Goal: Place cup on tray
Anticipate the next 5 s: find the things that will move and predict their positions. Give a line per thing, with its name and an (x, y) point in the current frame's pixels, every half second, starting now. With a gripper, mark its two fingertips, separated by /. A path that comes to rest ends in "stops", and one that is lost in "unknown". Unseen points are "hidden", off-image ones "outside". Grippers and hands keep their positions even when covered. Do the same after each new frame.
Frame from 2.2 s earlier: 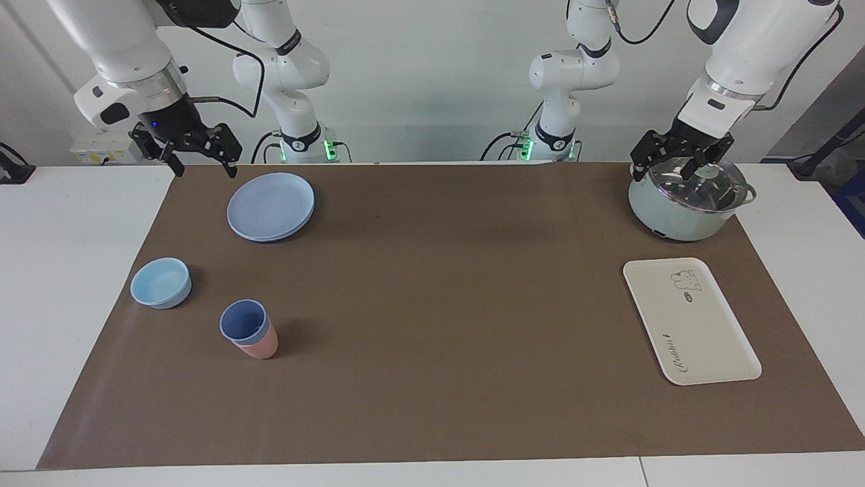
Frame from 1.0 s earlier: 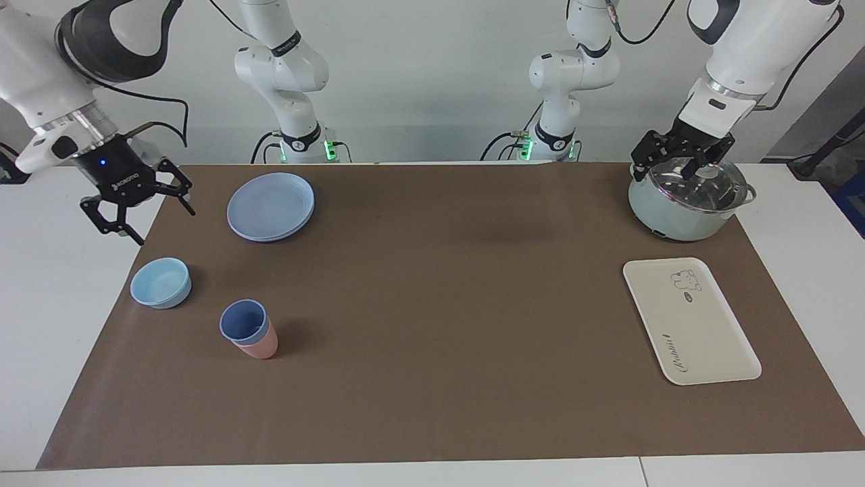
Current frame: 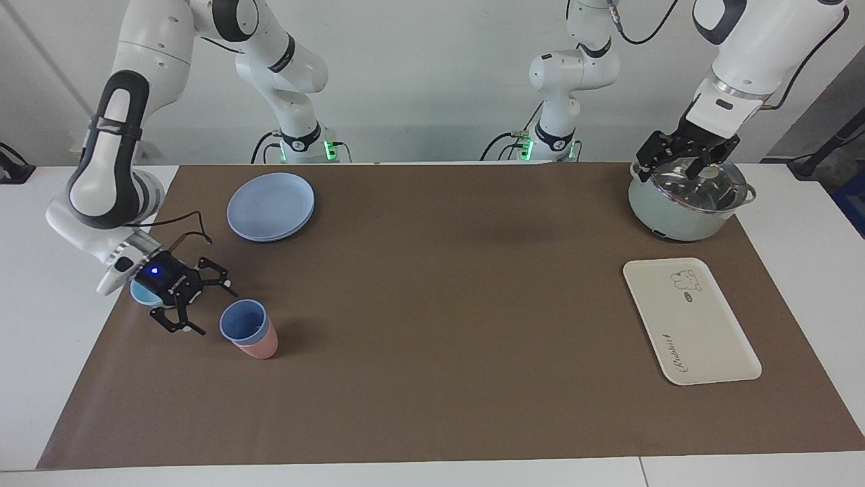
blue cup: (249, 327) (249, 327) (249, 328) (250, 329) (250, 329) (253, 330) (250, 328) (265, 290) (312, 242) (396, 219) (400, 220)
pink cup: (251, 334) (251, 334) (252, 335) (254, 335) (254, 335) (257, 335) (253, 335) (264, 298) (303, 252) (380, 231) (382, 231)
robot's left gripper: (645, 178)/(689, 176) (645, 178)/(689, 176) (645, 178)/(689, 176) (645, 178)/(689, 176) (646, 179)/(690, 177) (642, 183)/(685, 182) (638, 183)/(680, 184) (616, 181)/(650, 188) (548, 196)/(570, 208) (434, 199)/(458, 210) (407, 205)/(429, 215)
robot's right gripper: (207, 333)/(237, 299) (228, 344)/(257, 309) (234, 351)/(263, 316) (244, 356)/(273, 321) (248, 358)/(278, 323) (254, 360)/(283, 326) (254, 362)/(280, 332) (238, 326)/(265, 294) (303, 269)/(325, 237) (385, 251)/(401, 222) (386, 251)/(402, 222)

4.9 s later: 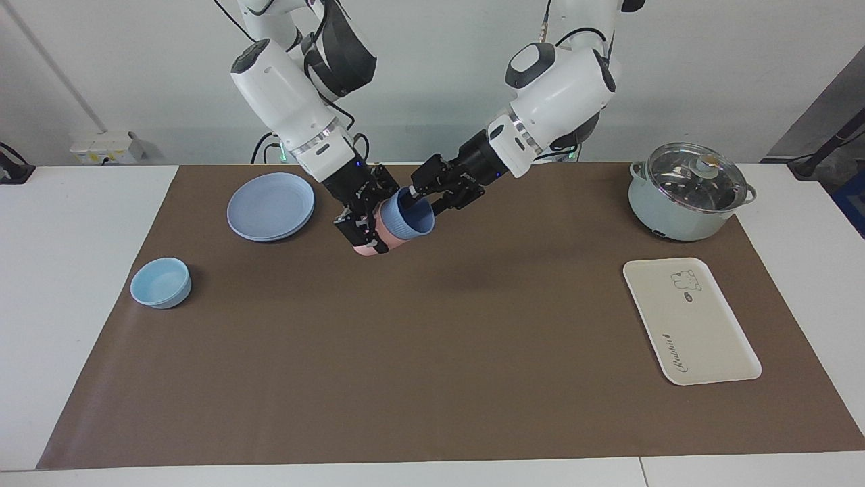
blue cup: (400, 221) (399, 218) (410, 211) (517, 238) (644, 265) (703, 275) (695, 295) (685, 302) stops
pink cup: (383, 231) (381, 230) (381, 229) (358, 240) (292, 277) (237, 317) (234, 331) (242, 335) (251, 337) stops
robot's left gripper: (406, 202)/(429, 213) (418, 216)/(423, 218) (430, 214)/(432, 215) (543, 237)/(544, 237) (677, 258)/(679, 257) (738, 265)/(740, 265) (709, 293)/(710, 293) (709, 296)/(726, 293) (696, 261)/(734, 255) (649, 219)/(697, 216) (630, 182)/(677, 179)
robot's right gripper: (386, 251)/(402, 222) (383, 252)/(400, 223) (384, 253)/(400, 223) (370, 260)/(390, 231) (275, 310)/(310, 278) (230, 343)/(261, 311) (231, 354)/(258, 324) (248, 357)/(273, 327) (246, 358)/(276, 323) (225, 346)/(258, 309) (193, 307)/(228, 267)

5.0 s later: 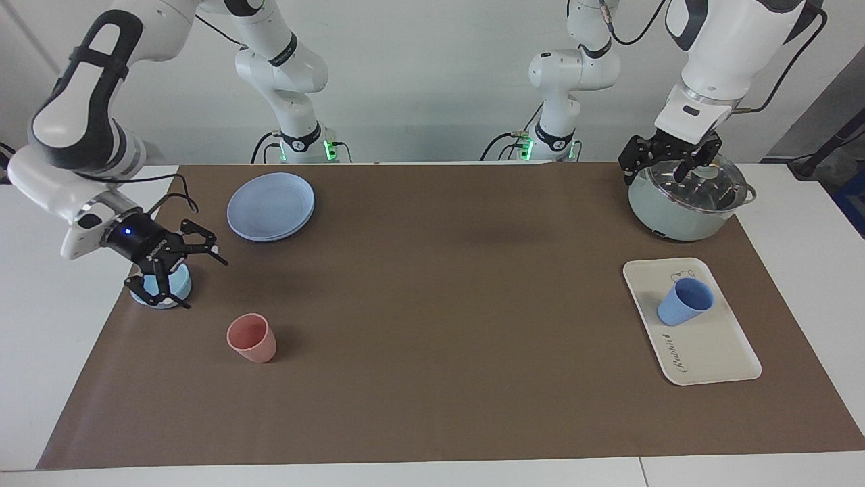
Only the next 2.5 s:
robot's left gripper: (630, 182)/(677, 179) (623, 175)/(667, 175) (633, 178)/(677, 177) (648, 187)/(692, 184) stops
robot's right gripper: (193, 306)/(227, 267) (197, 278)/(238, 244) (232, 264)/(280, 243) (200, 205)/(254, 197) (157, 171)/(207, 172) (165, 167)/(216, 168)

